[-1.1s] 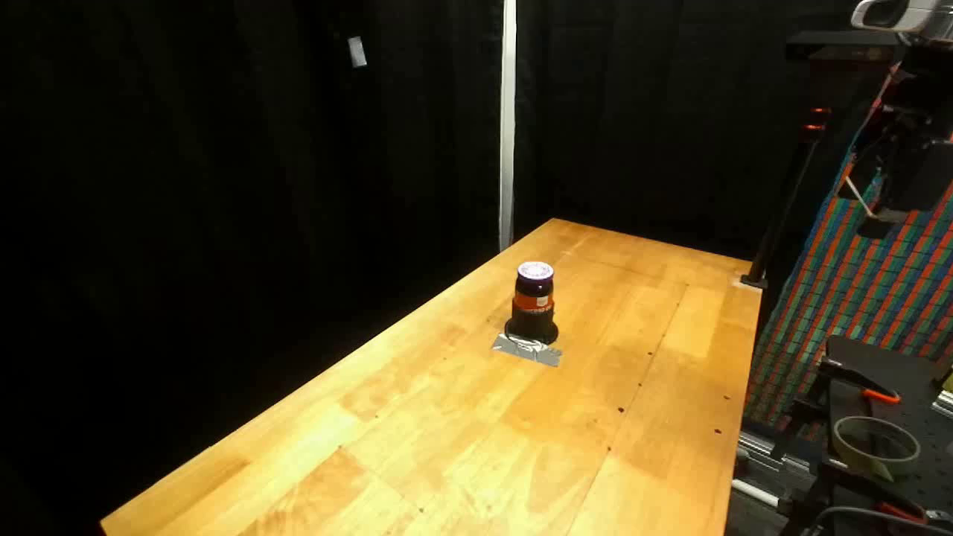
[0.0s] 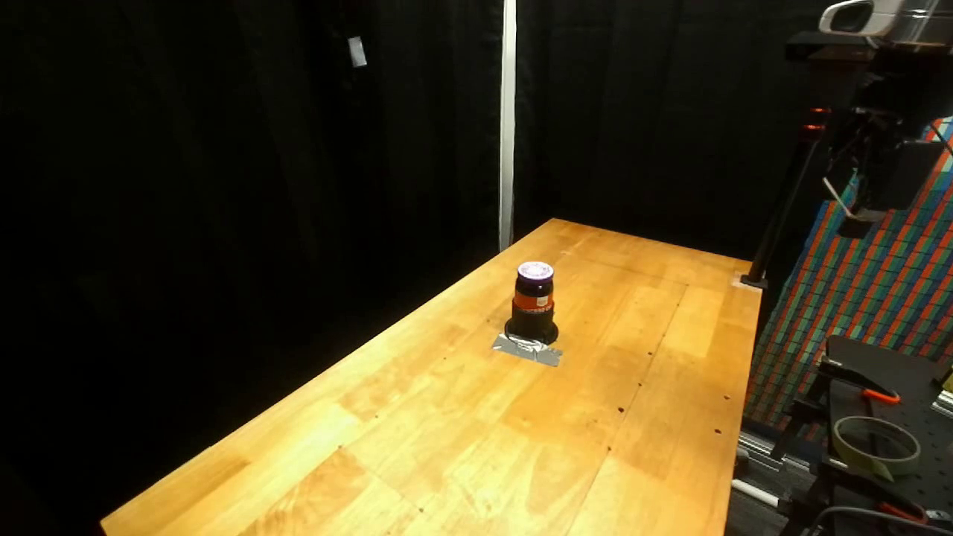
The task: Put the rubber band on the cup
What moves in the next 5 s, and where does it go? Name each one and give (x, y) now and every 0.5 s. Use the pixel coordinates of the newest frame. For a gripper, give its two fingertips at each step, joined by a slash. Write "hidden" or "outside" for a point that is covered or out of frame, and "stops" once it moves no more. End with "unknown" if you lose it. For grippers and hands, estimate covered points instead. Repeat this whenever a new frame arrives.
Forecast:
rubber band: (841, 199) (717, 200) (593, 232) (532, 257) (520, 264) (520, 270) (525, 274) (531, 277) (541, 277) (543, 283) (547, 287)
gripper: (822, 197)/(844, 232) (707, 200)/(722, 227) (591, 231)/(586, 253) (538, 252)/(525, 275) (527, 255)/(511, 279) (528, 263)/(513, 287) (530, 268)/(515, 292) (543, 271)/(527, 292) (562, 276)/(549, 293) (570, 286)/(558, 304) (570, 290)/(556, 311)

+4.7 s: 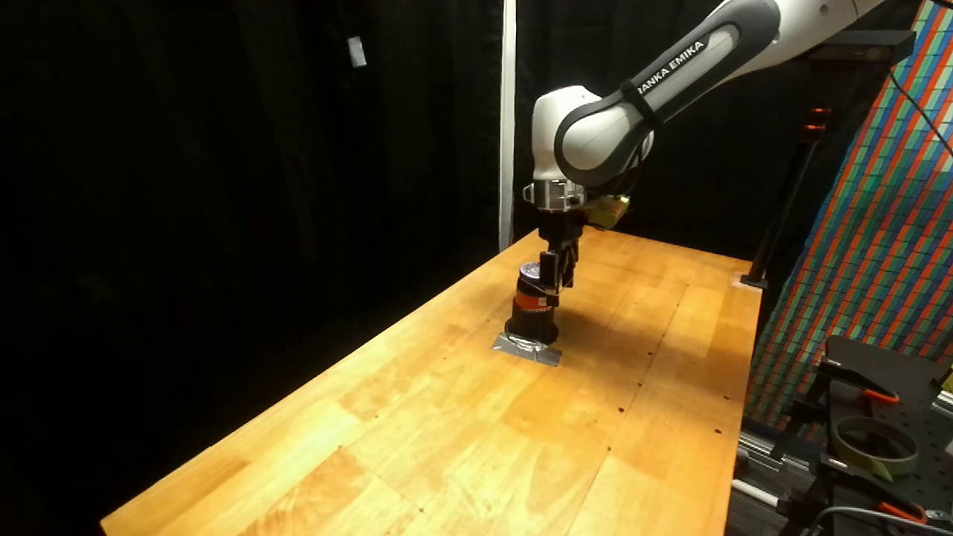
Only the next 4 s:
gripper: (568, 287)/(555, 305) (575, 293)/(562, 314) (587, 301)/(582, 311) (584, 305)/(584, 307) (582, 301)/(581, 303) (582, 289)/(581, 290) (584, 282)/(583, 283) (584, 267)/(583, 268) (585, 258)/(584, 259)

